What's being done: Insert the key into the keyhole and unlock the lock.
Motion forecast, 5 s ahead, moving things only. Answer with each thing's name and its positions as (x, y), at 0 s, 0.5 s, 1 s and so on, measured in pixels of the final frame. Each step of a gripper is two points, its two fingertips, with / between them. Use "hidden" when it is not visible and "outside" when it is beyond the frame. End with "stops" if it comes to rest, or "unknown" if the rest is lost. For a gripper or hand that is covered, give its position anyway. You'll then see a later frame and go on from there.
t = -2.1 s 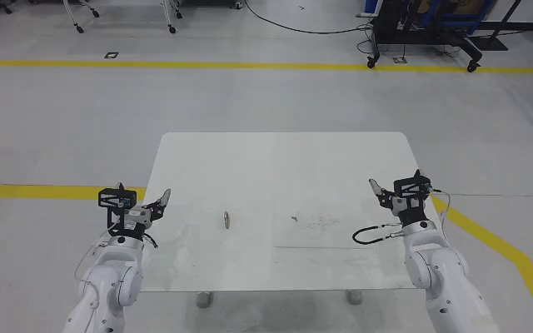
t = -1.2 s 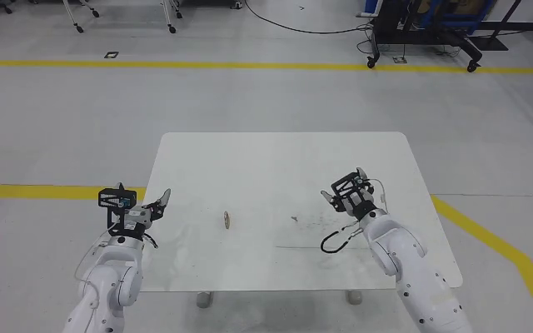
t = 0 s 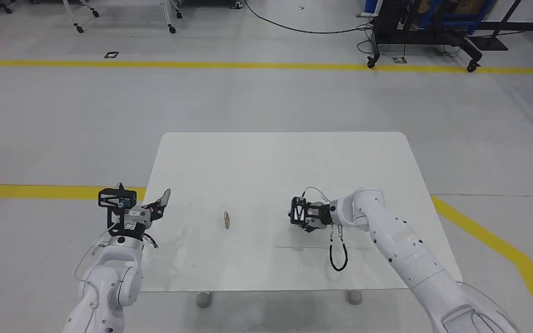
small silver key: hidden (292, 207) (296, 203) (300, 198) (305, 195) (283, 188) (279, 186) (276, 183) (272, 184) (272, 183) (272, 175)
robot's left gripper: (120, 185)/(174, 191) (120, 185)/(174, 191) (120, 185)/(174, 191) (182, 164)/(230, 185) (210, 171)/(250, 196) (257, 184)/(250, 187) (265, 182)/(261, 187) (270, 185)/(270, 188) (272, 188)/(272, 188) (271, 186)/(271, 186) (268, 179)/(268, 179)
robot's right gripper: (290, 223)/(290, 217) (290, 209)/(290, 209) (294, 203)/(294, 203) (300, 195)/(300, 194) (307, 190)/(307, 190) (289, 182)/(289, 181) (283, 176)/(283, 176) (280, 176)/(279, 176) (276, 177)/(276, 177) (277, 177)/(276, 177) (285, 184)/(280, 175)

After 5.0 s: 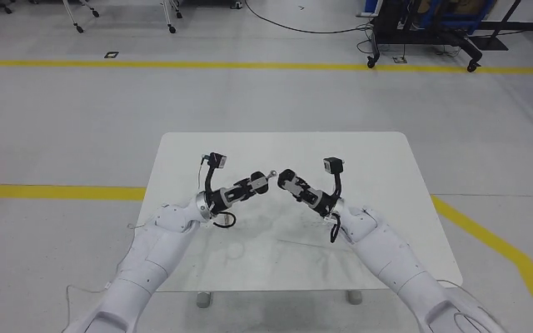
small silver key: (272, 175) (287, 205) (292, 217) (292, 219) (294, 218) (299, 212) (301, 208) stops
brass padlock: (227, 220) hidden hidden hidden hidden hidden (227, 220) (227, 220) (227, 220) (227, 219) (234, 203)
robot's left gripper: (268, 179)/(268, 179) (284, 207)/(284, 207) (289, 220)/(289, 220) (289, 221)/(289, 221) (288, 221)/(289, 223) (275, 195)/(282, 217) (205, 218)/(245, 235) (212, 220)/(237, 227) (217, 217)/(234, 221) (226, 218)/(227, 218) (233, 201)/(233, 201)
robot's right gripper: (285, 184)/(280, 175) (299, 203)/(298, 199) (296, 218)/(296, 216) (293, 220)/(293, 219) (293, 220)/(293, 219) (304, 207)/(304, 207) stops

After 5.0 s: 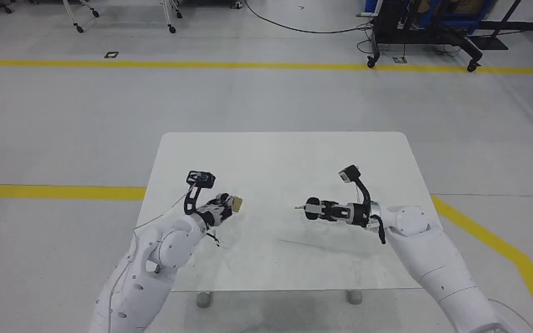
small silver key: (301, 208) (293, 192) (285, 175) (278, 171) (271, 184) (278, 185) (285, 185) (292, 186) (282, 188) stops
brass padlock: (234, 203) (248, 204) (263, 204) (269, 203) (264, 198) (266, 191) (267, 184) (269, 176) stops
robot's left gripper: (233, 201)/(233, 201) (247, 184)/(247, 184) (262, 194)/(262, 194) (268, 199)/(268, 199) (267, 189)/(267, 189) (262, 187)/(262, 187) (268, 179)/(268, 178) (273, 170)/(273, 170) stops
robot's right gripper: (304, 207)/(304, 207) (304, 207)/(304, 207) (297, 167)/(297, 167) (276, 173)/(276, 174) (274, 184)/(274, 184) (279, 177)/(279, 177) (296, 180)/(296, 180) (295, 186)/(295, 186) (286, 188)/(286, 188) (284, 189)/(284, 189) (281, 187)/(281, 187)

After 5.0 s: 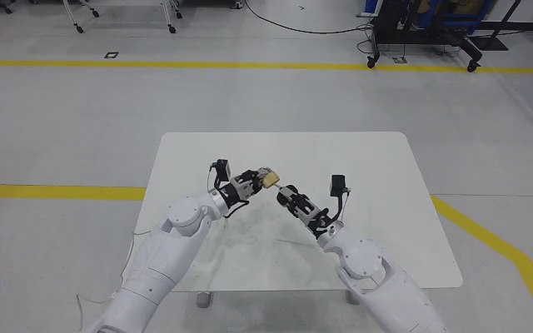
robot's right gripper: (281, 187)/(281, 187) (283, 185)/(283, 185) (282, 181)/(282, 181) (274, 185)/(274, 185) (289, 176)/(289, 176) (280, 184)/(280, 184) (277, 191)/(277, 191) (279, 189)/(279, 189) (277, 187)/(277, 187) (277, 184)/(278, 185) (283, 180)/(291, 195)

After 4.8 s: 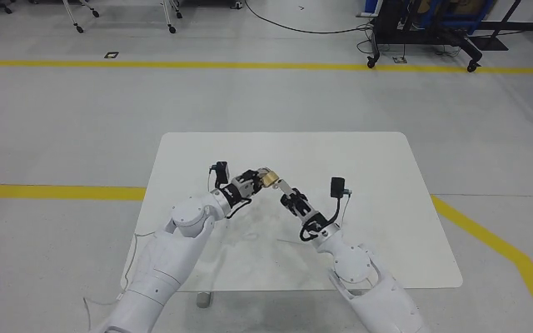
small silver key: (275, 185) (276, 190) (274, 188) (276, 190) (277, 191) (279, 192) (281, 189) (283, 185) (282, 184) (293, 194) (312, 216)
brass padlock: (268, 176) (271, 183) (269, 182) (271, 182) (273, 182) (275, 182) (275, 180) (275, 178) (274, 178) (284, 194) (304, 214)
robot's left gripper: (270, 170)/(270, 170) (274, 178)/(273, 178) (275, 179)/(275, 178) (278, 181)/(278, 181) (275, 170)/(275, 170) (279, 175)/(279, 175) (280, 178)/(280, 177) (278, 174)/(278, 173) (275, 170)/(275, 170) (282, 186)/(282, 186) (306, 208)/(307, 208)
robot's right gripper: (280, 180)/(287, 193) (293, 173)/(293, 190) (288, 180)/(272, 190) (276, 178)/(271, 184) (289, 184)/(270, 212) (279, 189)/(271, 205) (276, 193)/(276, 193) (279, 187)/(279, 187) (288, 177)/(282, 183) (372, 158)/(329, 180) (395, 160)/(349, 178)

